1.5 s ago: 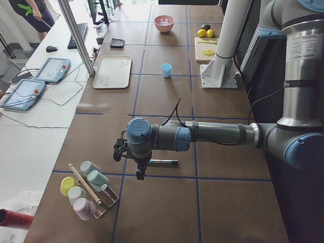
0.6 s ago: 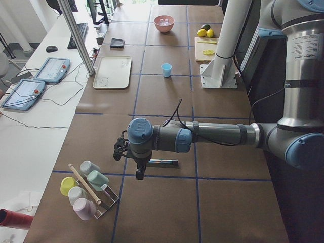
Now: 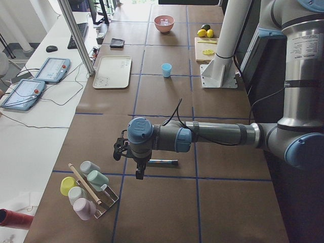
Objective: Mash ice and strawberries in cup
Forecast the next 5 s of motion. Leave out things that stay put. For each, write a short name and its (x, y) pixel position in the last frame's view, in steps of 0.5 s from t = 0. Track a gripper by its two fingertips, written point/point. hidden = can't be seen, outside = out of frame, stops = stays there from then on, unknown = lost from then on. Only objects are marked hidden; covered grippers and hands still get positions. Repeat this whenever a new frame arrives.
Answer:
clear ice cube: (162, 21) (162, 21) (162, 21) (162, 21) (162, 21) (162, 21) (162, 21) (162, 21) (162, 21) (162, 20) (156, 15)
robot's right gripper: outside (158, 6)/(158, 2) (159, 12)/(159, 9) (161, 16)/(161, 13) (160, 18)/(161, 15) (160, 20)/(160, 17) (161, 21)/(161, 18) (161, 21)/(161, 18) (162, 22)/(162, 19) (162, 22)/(162, 20) (160, 17)/(160, 16)

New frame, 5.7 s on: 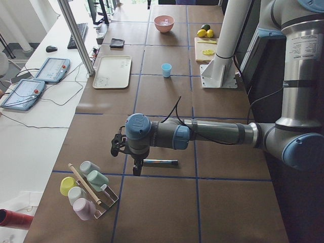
clear ice cube: (149, 9) (154, 24) (159, 40) (163, 53) (166, 62) (166, 64) hidden hidden hidden hidden hidden
robot's right gripper: (148, 9)/(148, 8) (146, 23)/(146, 22) (155, 40)/(155, 38) (163, 55)/(163, 54) (165, 63)/(165, 62) (166, 65)/(166, 63) (166, 66)/(166, 61) (166, 66)/(166, 59) (161, 61)/(161, 54) (153, 42)/(154, 36) (155, 25)/(156, 19)

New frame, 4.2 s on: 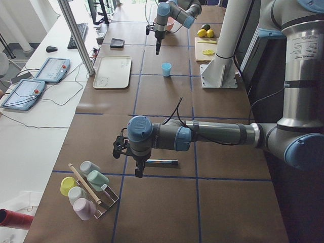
robot's left gripper: (141, 173)/(144, 155) (139, 171)/(143, 152) (139, 165)/(142, 147) (138, 163)/(142, 145) stops
robot's right gripper: (157, 56)/(158, 49) (153, 35)/(154, 30) (156, 21)/(156, 15) (160, 12)/(160, 8) (162, 12)/(162, 8) (163, 14)/(163, 11) (165, 18)/(165, 15) (166, 19)/(166, 17) (167, 21)/(167, 18) stops

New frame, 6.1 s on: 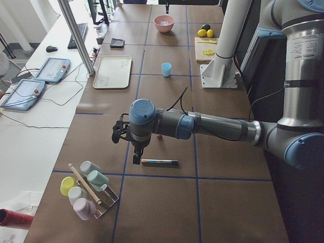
clear ice cube: (167, 13) (158, 20) (157, 33) (161, 49) (166, 62) (167, 64) (167, 64) hidden hidden hidden hidden
robot's right gripper: (167, 14)/(167, 13) (158, 17)/(158, 16) (156, 32)/(156, 31) (161, 53)/(161, 51) (166, 63)/(167, 61) (167, 64)/(167, 63) (167, 65)/(167, 62) (166, 65)/(167, 61) (165, 64)/(166, 59) (159, 49)/(161, 43) (158, 29)/(159, 24)

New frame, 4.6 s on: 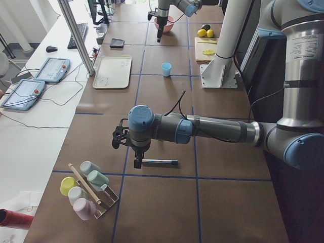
clear ice cube: hidden hidden (165, 23) (165, 23) (165, 23) (165, 23) (165, 23) (165, 23) (164, 23) (161, 22) (159, 21)
robot's right gripper: (158, 44)/(160, 39) (158, 26)/(159, 21) (160, 18)/(161, 13) (162, 17)/(163, 13) (162, 20)/(163, 15) (163, 22)/(163, 18) (164, 23)/(164, 20) (165, 25)/(165, 22) (165, 25)/(165, 23) (165, 23)/(165, 22) (163, 20)/(163, 19)

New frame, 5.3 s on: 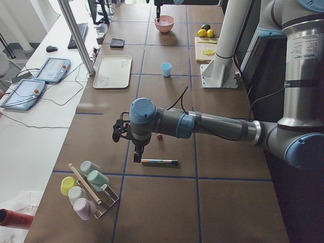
clear ice cube: (157, 21) (162, 37) (166, 49) (166, 55) (166, 61) (167, 65) hidden hidden hidden hidden hidden
robot's left gripper: (138, 159)/(142, 141) (139, 160)/(142, 142) (139, 162)/(142, 143) (139, 162)/(142, 144) (140, 163)/(144, 145) (141, 163)/(144, 145) (141, 163)/(144, 145) (140, 163)/(144, 145) (140, 162)/(143, 144) (137, 150)/(142, 133) (144, 137)/(147, 122)
robot's right gripper: (158, 22)/(158, 21) (160, 37)/(161, 36) (167, 52)/(167, 51) (169, 60)/(169, 58) (167, 64)/(167, 62) (166, 66)/(166, 64) (167, 66)/(167, 64) (167, 67)/(167, 62) (166, 67)/(166, 60) (158, 58)/(158, 51) (149, 39)/(148, 32)

